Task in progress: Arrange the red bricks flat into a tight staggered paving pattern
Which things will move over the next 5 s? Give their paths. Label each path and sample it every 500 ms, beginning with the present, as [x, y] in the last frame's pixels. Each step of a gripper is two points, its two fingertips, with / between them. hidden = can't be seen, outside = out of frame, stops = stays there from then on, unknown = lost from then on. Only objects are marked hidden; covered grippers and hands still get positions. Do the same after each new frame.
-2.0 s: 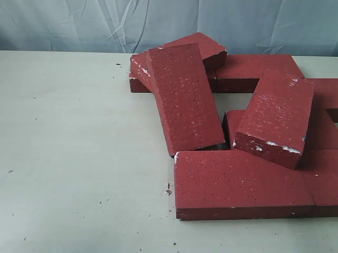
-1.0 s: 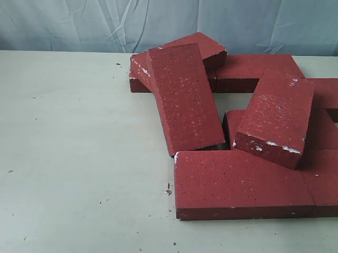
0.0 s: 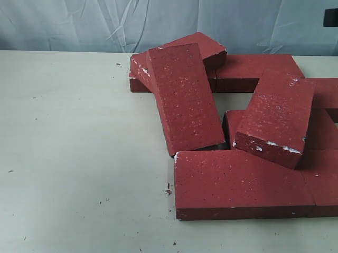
red brick: [185, 99] [185, 99] [185, 99] [185, 99] [185, 99] [185, 99] [184, 99] [184, 98] [168, 102] [141, 109] [115, 115]
robot's left gripper: outside [15, 79]/[15, 80] [74, 100]/[74, 100] [80, 99]/[80, 99] [79, 98]/[80, 98] [79, 98]/[80, 98] [79, 98]/[80, 98] [79, 98]/[80, 98] [79, 98]/[79, 98] [31, 85]/[31, 85] outside
robot's right gripper: outside [284, 31]/[284, 31] [243, 57]/[243, 57] [231, 73]/[232, 73] [207, 86]/[224, 78] [202, 100]/[216, 92] [192, 108]/[205, 99] [193, 105]/[201, 99] [194, 84]/[204, 77] [170, 83]/[174, 63] [133, 119]/[127, 91]

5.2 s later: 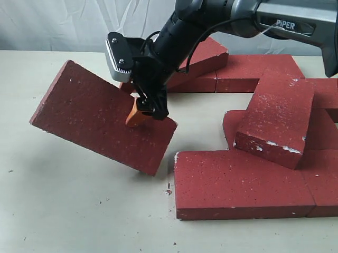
red brick: [104, 118] [96, 139] [92, 152] [92, 152] [95, 146] [102, 131] [121, 130] [121, 130] [121, 130] [121, 127] [126, 120]
robot's left gripper: outside outside outside [1, 132]/[1, 132] [24, 167]/[24, 167] [50, 129]/[50, 129] [64, 120]/[64, 120] [40, 114]/[40, 114] [38, 141]/[38, 141] [61, 136]/[61, 136] [72, 117]/[72, 117]
robot's right gripper: [128, 124]/[121, 96] [122, 114]/[121, 74] [134, 90]/[135, 88] [150, 108]/[151, 108] [159, 120]/[160, 120] [157, 115]/[157, 114] [192, 103]/[192, 103] [180, 123]/[180, 123] [155, 146]/[155, 145] [151, 142]/[151, 141] [152, 136]/[152, 136]

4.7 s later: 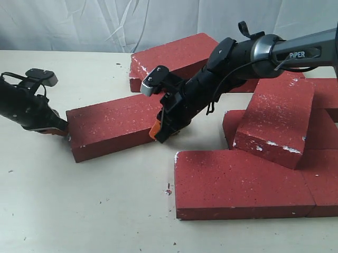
red brick: [121, 125] [129, 116] [138, 108] [138, 108] [138, 108] [144, 105] [150, 103] [155, 104] [157, 106] [157, 105] [158, 101]
robot's left gripper: [68, 132]/[68, 132] [79, 110]/[79, 111] [81, 99]/[81, 99] [79, 116]/[79, 116] [76, 124]/[76, 124] [91, 115]/[92, 115] [102, 102]/[102, 102] [102, 108]/[102, 108] [105, 120]/[105, 120] [107, 115]/[107, 115] [111, 103]/[111, 103]
robot's right gripper: [152, 137]/[152, 137] [153, 130]/[153, 130] [154, 124]/[154, 124] [161, 128]/[161, 128] [163, 127]/[163, 127] [163, 127]/[163, 127] [164, 119]/[164, 119] [177, 124]/[177, 124] [173, 128]/[173, 128] [170, 127]/[170, 127] [167, 121]/[167, 121]

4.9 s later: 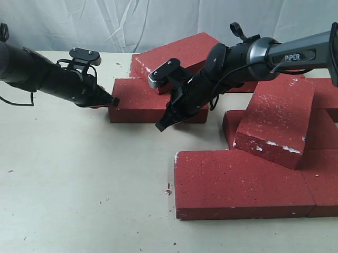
red brick: [158, 101] [158, 101] [158, 101] [167, 101] [176, 102] [182, 102] [184, 102] [186, 102] [195, 101] [206, 101] [212, 101]
robot's left gripper: [110, 102]/[110, 102] [107, 107]/[107, 107] [105, 104]/[106, 104] [123, 109]/[123, 109] [128, 108]/[128, 108] [136, 109]/[136, 109] [112, 104]/[112, 104] [129, 103]/[129, 103] [148, 109]/[148, 109] [157, 107]/[157, 107] [163, 109]/[163, 109]
robot's right gripper: [167, 121]/[167, 121] [171, 124]/[171, 124] [193, 123]/[193, 123] [228, 99]/[228, 99] [207, 104]/[207, 104] [204, 103]/[204, 103] [223, 86]/[223, 86] [235, 79]/[235, 78] [236, 76]/[236, 76] stops

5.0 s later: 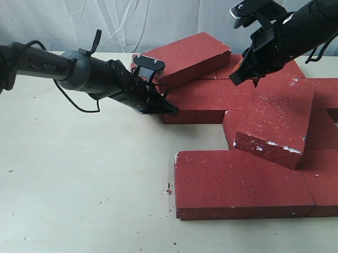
red brick: [212, 101] [215, 101] [218, 101] stops
robot's left gripper: [163, 109]/[163, 109] [167, 109]/[167, 110] [172, 109]/[172, 109] [172, 110]/[173, 111] [167, 116]/[167, 117] [171, 117]/[171, 117] [161, 116]/[162, 117] [141, 123]/[141, 123] [137, 115]/[137, 115] [201, 132]/[201, 132] [252, 161]/[252, 161]
robot's right gripper: [237, 74]/[237, 74] [236, 72]/[236, 72] [236, 71]/[236, 71] [235, 71]/[235, 71] [235, 70]/[235, 70] [232, 72]/[233, 72] [230, 68]/[230, 68] [229, 66]/[229, 66] [234, 66]/[234, 66] [276, 31]/[276, 31] [294, 48]/[294, 48]

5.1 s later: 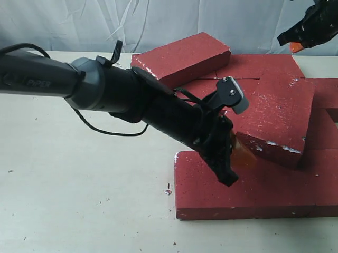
red brick with white chips: [275, 119] [275, 118] [275, 117] [277, 109] [245, 91] [175, 87] [108, 116] [88, 142] stops
robot's left gripper: [256, 165]/[256, 166] [265, 164]/[266, 164] [262, 161]/[262, 161] [263, 146]/[263, 146] [226, 113]/[226, 113] [121, 110]/[121, 110] [35, 113]/[36, 113] [5, 123]/[5, 123] [16, 86]/[17, 86] [7, 132]/[7, 132] [27, 134]/[27, 134]
robot's right gripper: [293, 50]/[293, 50] [294, 66]/[294, 66] [292, 73]/[292, 73] [294, 77]/[294, 77] [297, 50]/[297, 50] [224, 58]/[224, 58] [158, 115]/[158, 115] [171, 124]/[171, 124] [165, 136]/[165, 136] [155, 116]/[155, 116] [155, 127]/[155, 127]

